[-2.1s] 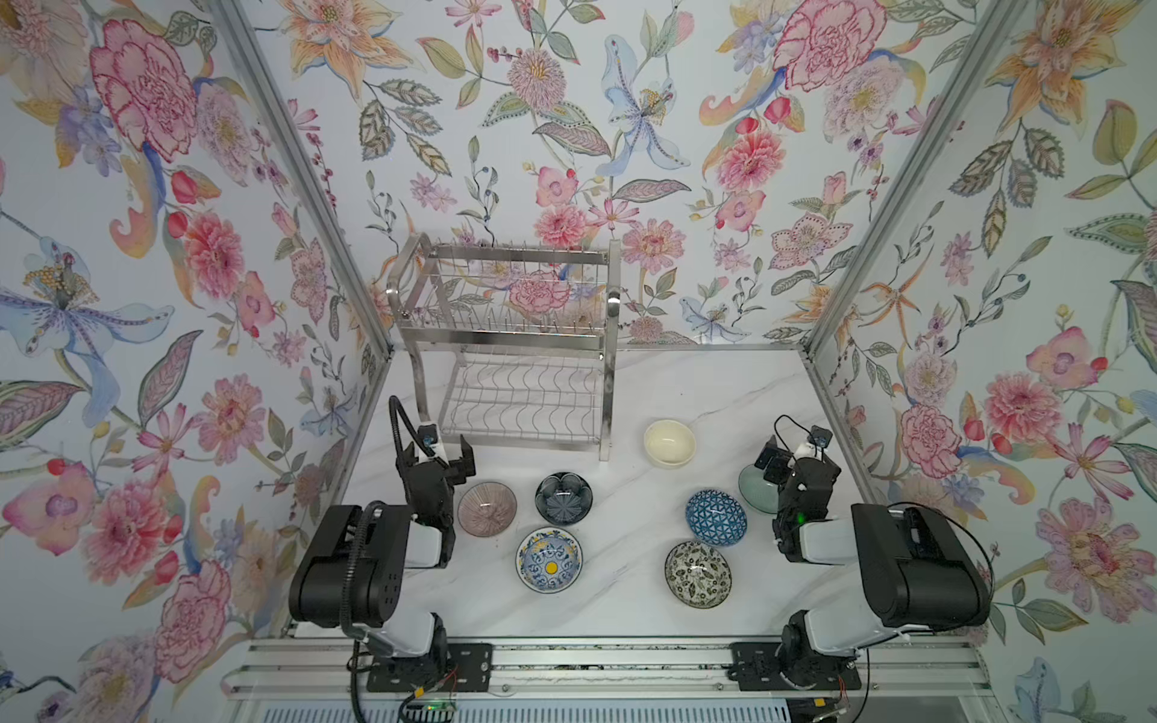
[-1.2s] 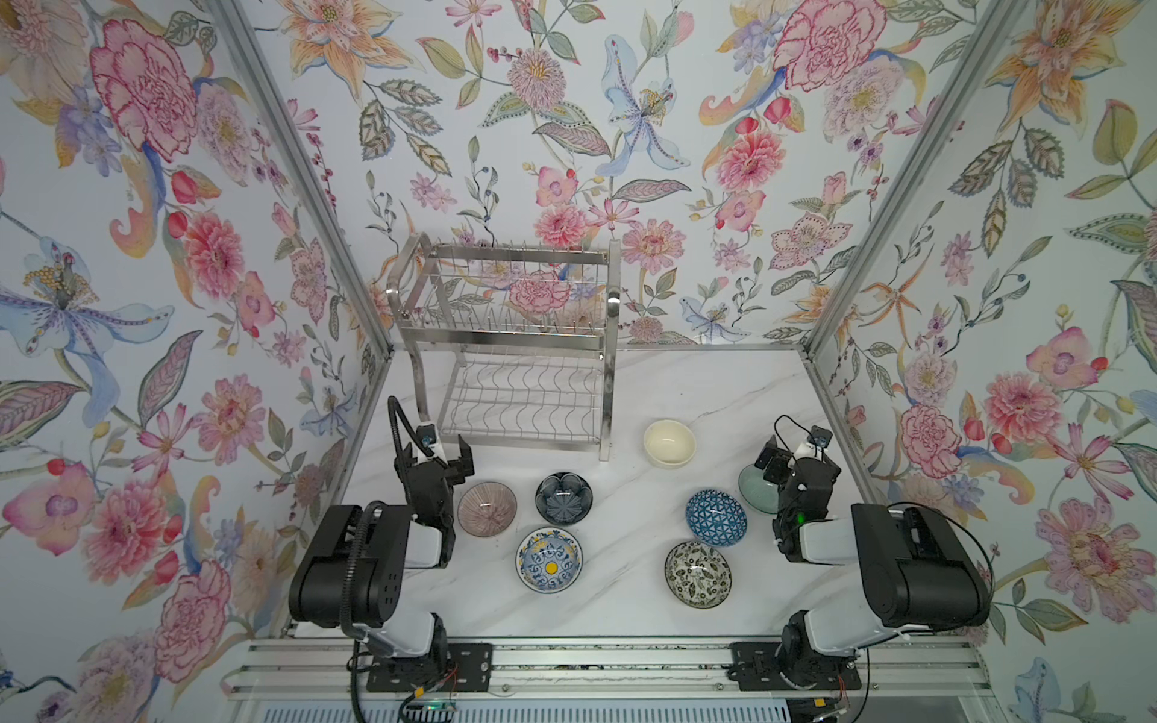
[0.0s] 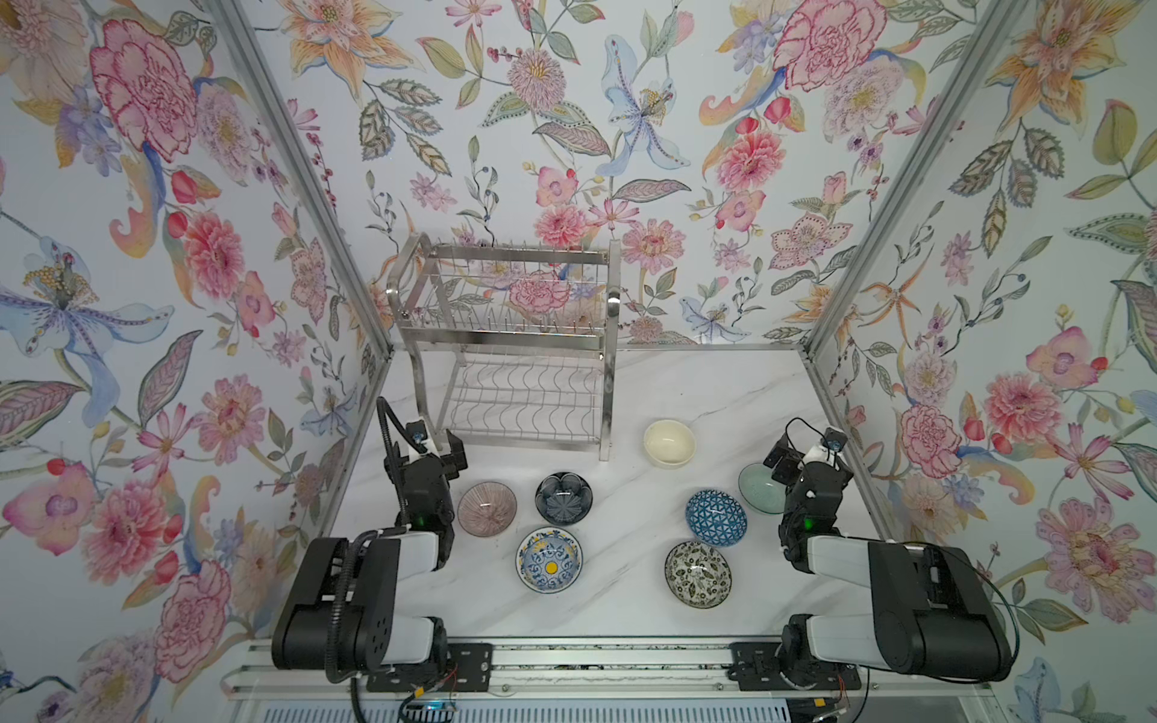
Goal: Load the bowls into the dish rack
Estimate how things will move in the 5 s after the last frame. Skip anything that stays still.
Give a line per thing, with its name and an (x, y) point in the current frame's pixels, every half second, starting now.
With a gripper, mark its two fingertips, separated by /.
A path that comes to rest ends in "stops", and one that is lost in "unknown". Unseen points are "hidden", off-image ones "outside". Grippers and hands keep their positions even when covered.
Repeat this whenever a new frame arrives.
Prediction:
two-tier steel dish rack: (513, 349) (513, 349) (513, 349) (513, 349) (513, 349) (514, 349) (514, 349) (515, 349) (520, 349) (525, 349) (545, 349)
robot's left gripper: (398, 444)/(446, 432) (381, 424)/(429, 404) (345, 428)/(383, 399) (361, 414)/(396, 391) (366, 393)/(402, 377) (384, 396)/(418, 385) (398, 396)/(431, 387) (400, 393)/(431, 386) (420, 387)/(449, 383) (426, 385)/(455, 382) (454, 390)/(481, 388)
robot's right gripper: (785, 437)/(832, 456) (794, 431)/(841, 453) (772, 429)/(818, 442) (714, 438)/(755, 432) (708, 443)/(748, 435) (706, 442)/(746, 433) (704, 443)/(743, 434) (701, 445)/(739, 434) (700, 445)/(739, 434) (702, 444)/(741, 434) (709, 439)/(748, 433)

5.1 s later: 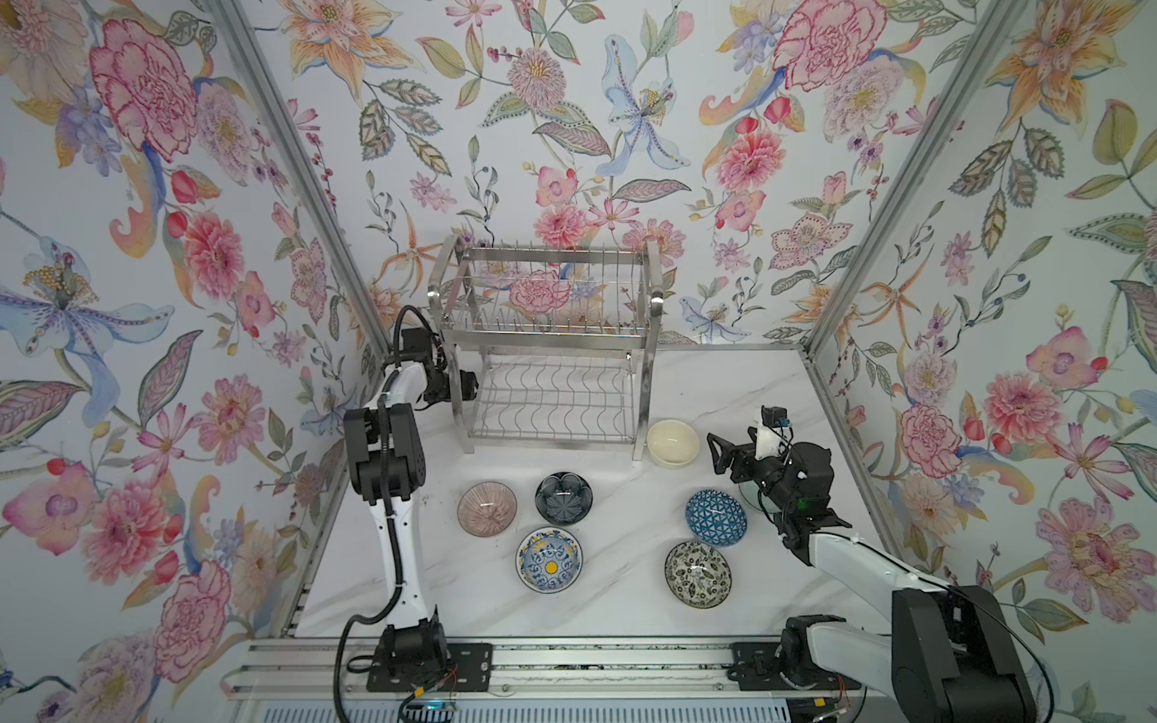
two-tier steel dish rack: (550, 349) (550, 349) (550, 349) (550, 349) (556, 349) (590, 349) (616, 351) stops
cream bowl: (673, 443) (673, 443) (673, 443) (679, 442) (697, 437) (734, 428) (758, 440) (736, 457) (657, 490) (637, 497) (624, 503)
robot's left gripper: (454, 393)/(481, 391) (453, 398)/(479, 395) (451, 400)/(478, 395) (450, 399)/(478, 394) (455, 398)/(482, 394) (486, 402)/(514, 400) (504, 405)/(532, 402) (472, 409)/(501, 400) (461, 422)/(492, 408) (477, 430)/(515, 427) (519, 415)/(555, 425)
robot's right gripper: (709, 436)/(747, 430) (701, 415)/(730, 417) (686, 436)/(709, 437) (690, 447)/(700, 448) (718, 439)/(721, 440) (759, 428)/(762, 429) (779, 449)/(782, 450) (756, 464)/(759, 466) (677, 487)/(680, 486) (649, 493)/(652, 493) (644, 498)/(647, 497)

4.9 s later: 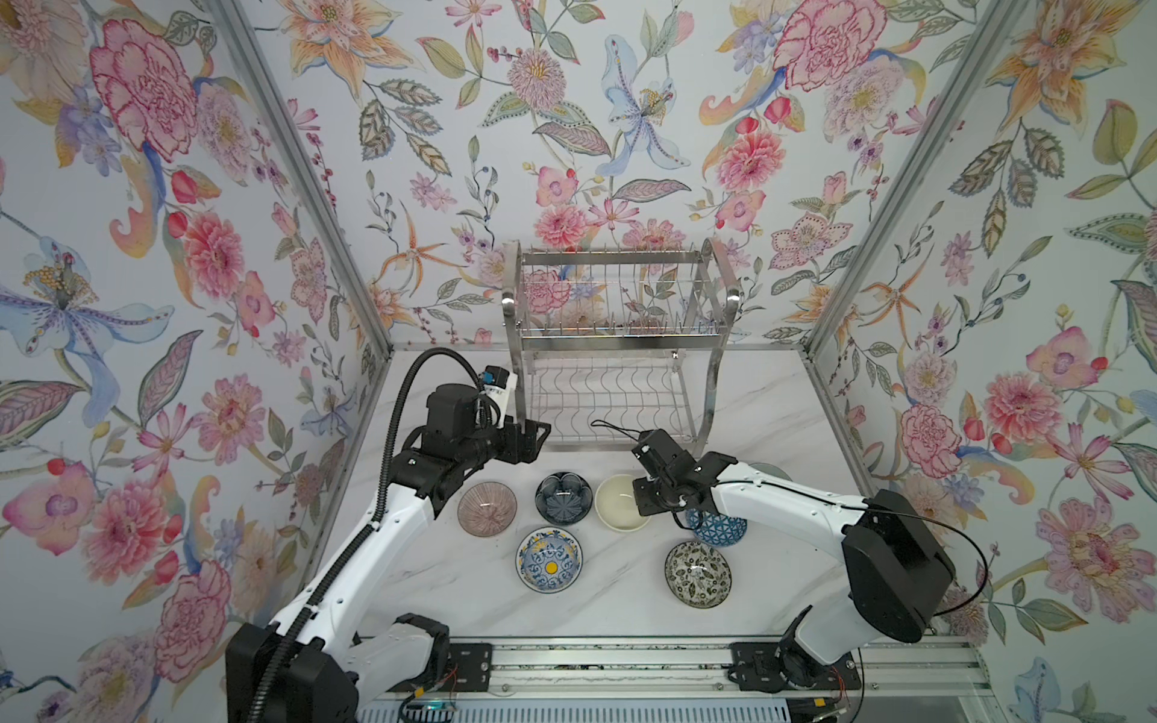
robot's left gripper: (514, 419)/(550, 428) (523, 429)/(558, 442) (522, 436)/(557, 449) (515, 434)/(553, 447) (488, 449)/(529, 451) (480, 451)/(519, 448) stops
robot's right gripper: (644, 497)/(647, 497) (647, 502)/(650, 501) (644, 505)/(648, 504) (639, 490)/(662, 486) (621, 494)/(642, 480) (605, 532)/(617, 512) (606, 538)/(615, 520) (604, 537)/(611, 525) (606, 537)/(610, 531) (610, 531)/(612, 528) (603, 514)/(605, 512)

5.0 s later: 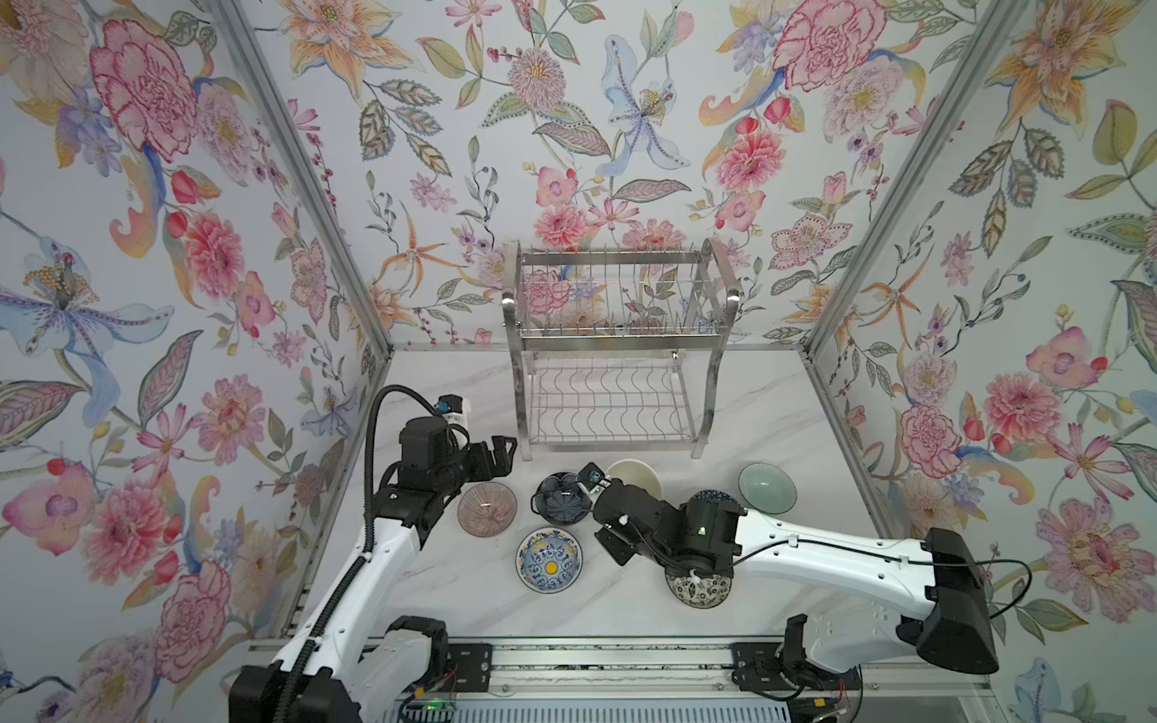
cream bowl: (633, 486) (615, 457) (606, 427) (600, 396) (591, 377) (564, 372) (551, 372) stops
robot's left gripper: (473, 446)/(515, 442) (479, 447)/(521, 443) (485, 447)/(526, 443) (485, 448)/(526, 444) (483, 448)/(524, 445) (483, 450)/(525, 449) (489, 449)/(531, 453) (495, 450)/(536, 456) stops
robot's right gripper: (603, 514)/(605, 512) (580, 473)/(583, 471) (586, 431)/(589, 430) (580, 388)/(583, 388) (572, 368)/(573, 369) (558, 353)/(559, 354) (551, 360)/(551, 361) stops

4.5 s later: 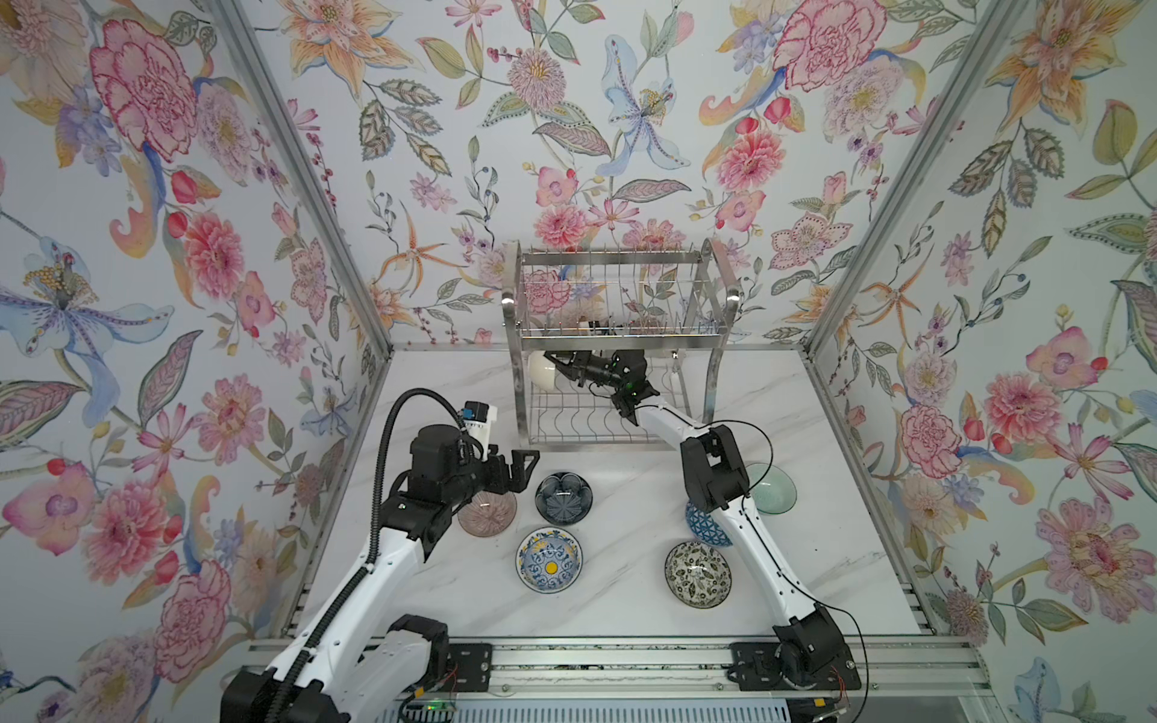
robot's left gripper: (498, 448)/(539, 455) (501, 450)/(540, 457) (501, 451)/(540, 458) (501, 451)/(540, 457) (492, 447)/(534, 453) (459, 444)/(507, 444) (436, 449)/(487, 444) (437, 452)/(488, 447) (448, 455)/(497, 452) (470, 460)/(516, 461) (515, 468)/(553, 482)
robot's right gripper: (544, 353)/(544, 355) (546, 352)/(546, 354) (546, 353)/(547, 358) (548, 348)/(550, 358) (559, 336)/(564, 352) (572, 358)/(579, 375) (588, 378)/(598, 396) (593, 396)/(606, 413) (597, 418)/(620, 430) (621, 465)/(652, 466) (658, 491)/(690, 489)

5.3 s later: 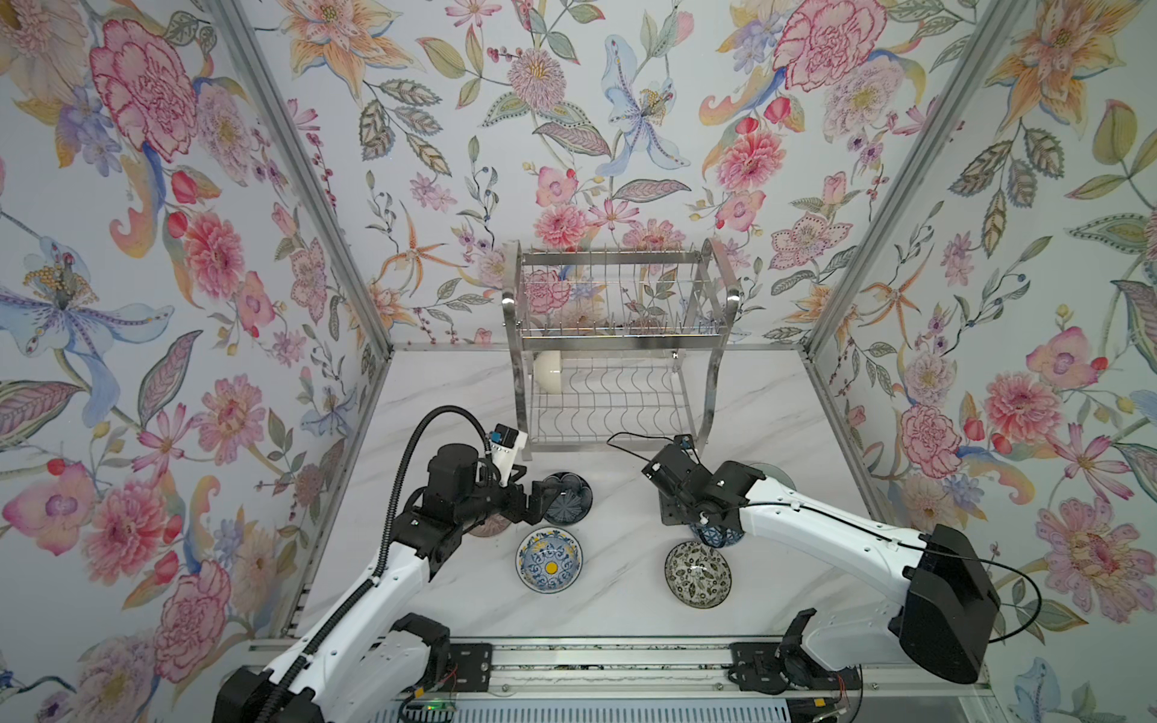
blue geometric-patterned bowl: (716, 517) (716, 517) (718, 519) (721, 520) (723, 519) (721, 507) (706, 491) (680, 467) (653, 457) (629, 449) (621, 435)
robot's left gripper: (527, 470)/(562, 488) (530, 471)/(565, 491) (530, 471)/(565, 491) (530, 471)/(564, 491) (529, 470)/(564, 491) (523, 465)/(560, 486) (508, 458)/(549, 476) stops
robot's right gripper: (669, 503)/(698, 501) (679, 511)/(698, 512) (681, 523)/(694, 523) (687, 523)/(692, 523) (692, 518)/(695, 518) (690, 505)/(693, 505) (682, 492)/(684, 492) (653, 477)/(655, 476) (626, 458)/(629, 457) (602, 454)/(604, 453) (596, 436)/(598, 435)

